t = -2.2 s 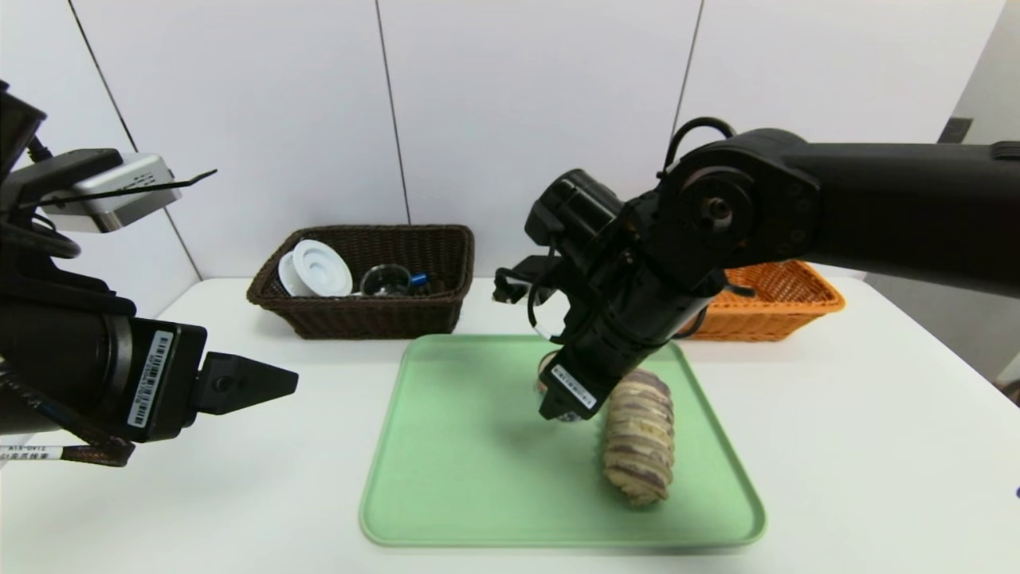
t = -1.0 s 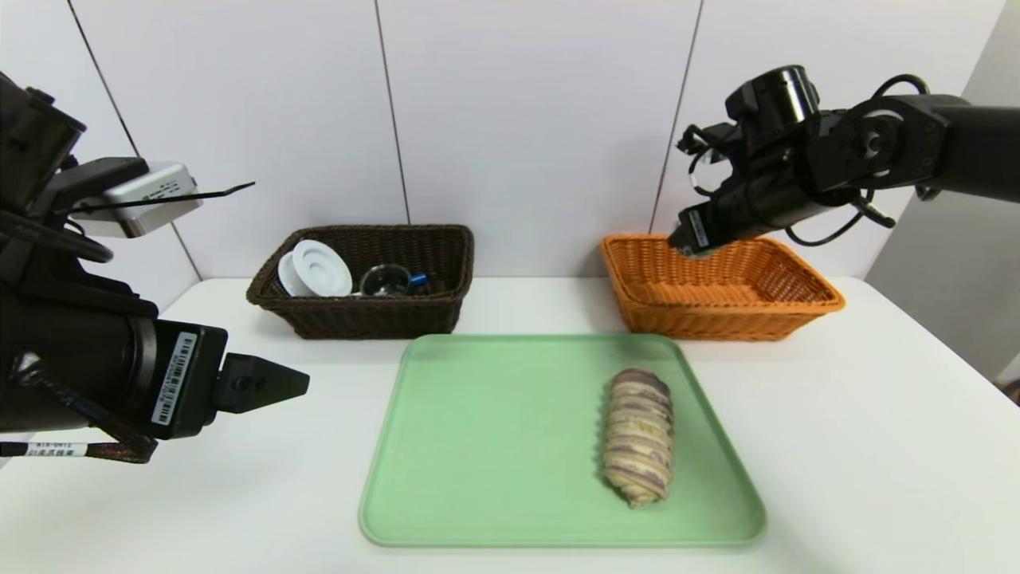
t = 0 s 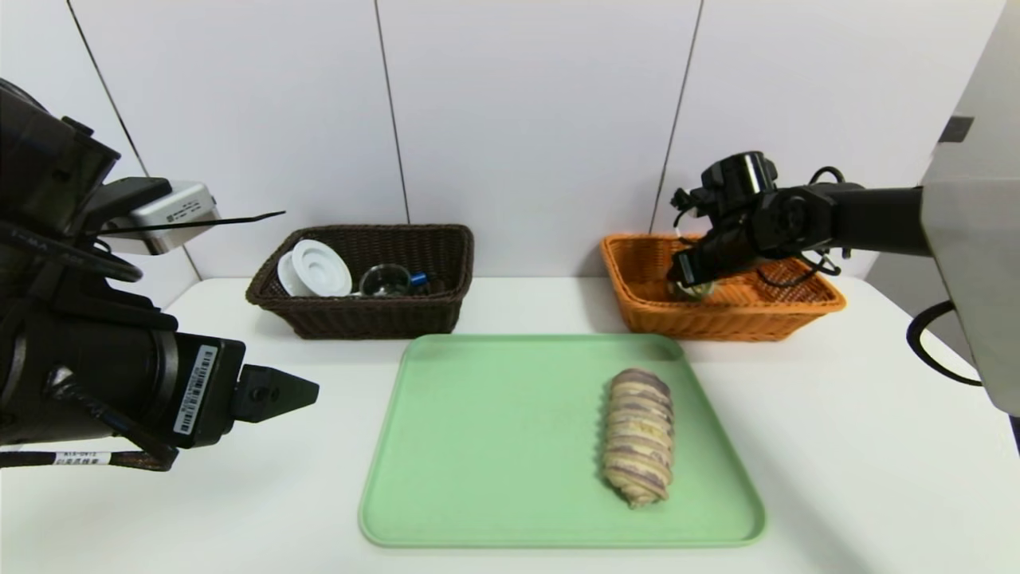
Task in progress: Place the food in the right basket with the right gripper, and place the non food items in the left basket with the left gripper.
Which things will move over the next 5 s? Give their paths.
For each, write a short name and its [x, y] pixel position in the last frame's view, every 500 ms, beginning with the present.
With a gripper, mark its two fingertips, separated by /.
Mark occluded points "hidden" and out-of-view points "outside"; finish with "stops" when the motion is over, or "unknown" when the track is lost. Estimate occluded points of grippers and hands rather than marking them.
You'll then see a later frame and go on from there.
striped bread roll: [639, 435] [639, 435] [639, 435] [639, 435] [639, 435] [639, 435] [639, 435] [639, 435] [628, 437] [657, 367] [729, 247]
robot's left gripper: [200, 369]/[310, 387] [200, 369]/[310, 386] [198, 368]/[308, 385] [196, 374]/[306, 391] [194, 373]/[304, 390] [204, 360]/[313, 376] [217, 351]/[323, 368] stops
robot's right gripper: [677, 277]/[717, 265] [674, 276]/[724, 261] [699, 223]/[763, 205] [685, 228]/[763, 216] [639, 338]/[731, 331] [635, 394]/[731, 395] [613, 423]/[703, 423] [586, 432]/[669, 430] [603, 428]/[650, 427] [652, 359]/[659, 359] [734, 223]/[742, 223]

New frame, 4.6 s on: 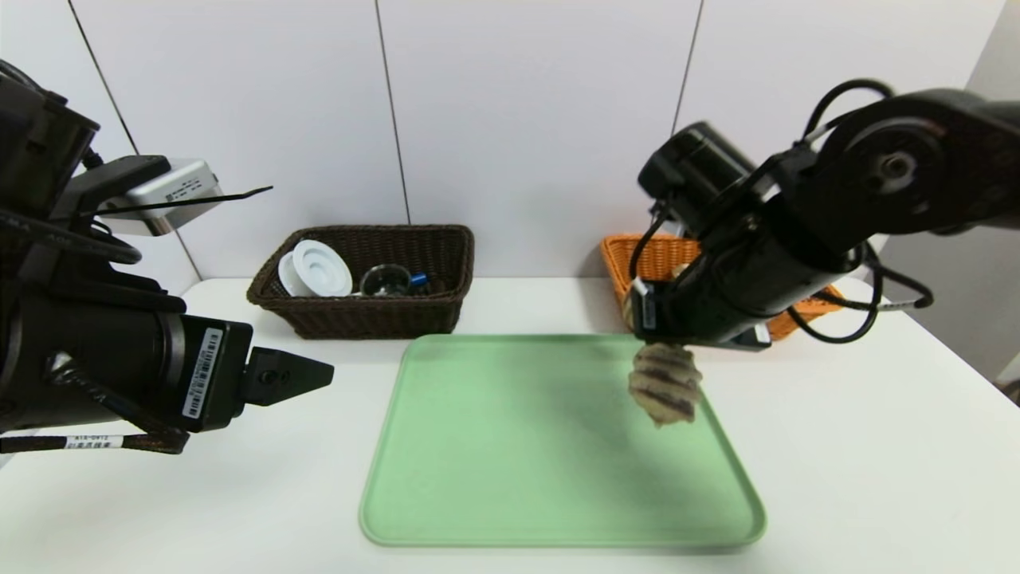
striped bread roll: [665, 351] [745, 221] [737, 220] [720, 251] [712, 261] [711, 266] [706, 269] [699, 274] [694, 279] [688, 284] [687, 285]
robot's left gripper: [219, 351]/[325, 369] [214, 349]/[320, 367] [213, 349]/[320, 367] [214, 351]/[320, 368] [217, 350]/[324, 367] [219, 351]/[325, 368] [215, 354]/[322, 371] [204, 354]/[312, 371] [196, 348]/[304, 365] [190, 331]/[297, 351] [68, 390]/[185, 401]
robot's right gripper: [664, 329]/[671, 329] [745, 206]/[753, 206] [738, 207]/[743, 203] [718, 249]/[720, 243] [711, 259]/[721, 237] [709, 274]/[730, 229] [720, 273]/[747, 218] [719, 257]/[755, 201] [736, 231]/[801, 190] [824, 263]/[920, 245] [1000, 324]/outside

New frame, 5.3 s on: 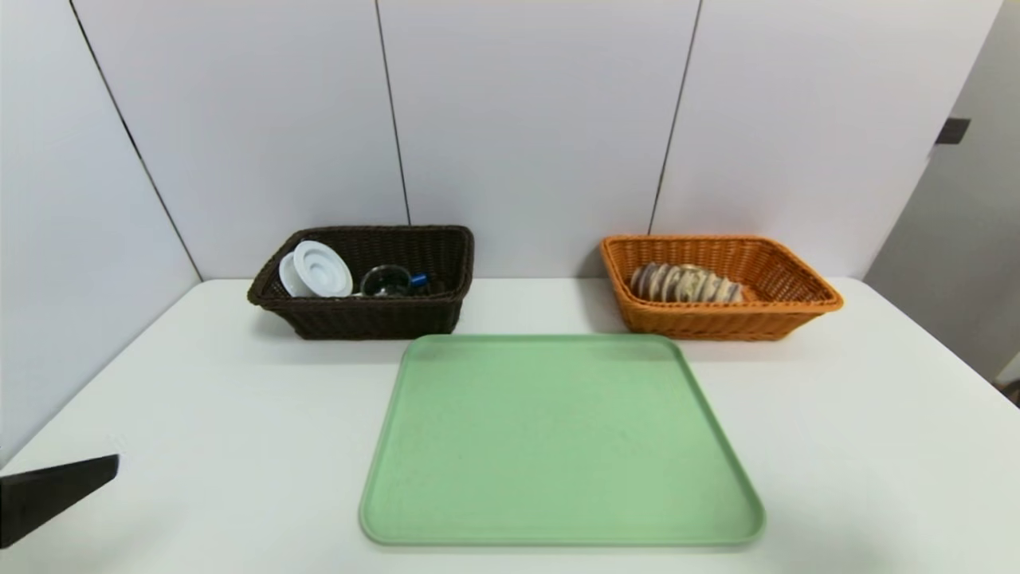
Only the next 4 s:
robot's left gripper: outside/[100, 466] outside outside outside outside outside outside outside outside

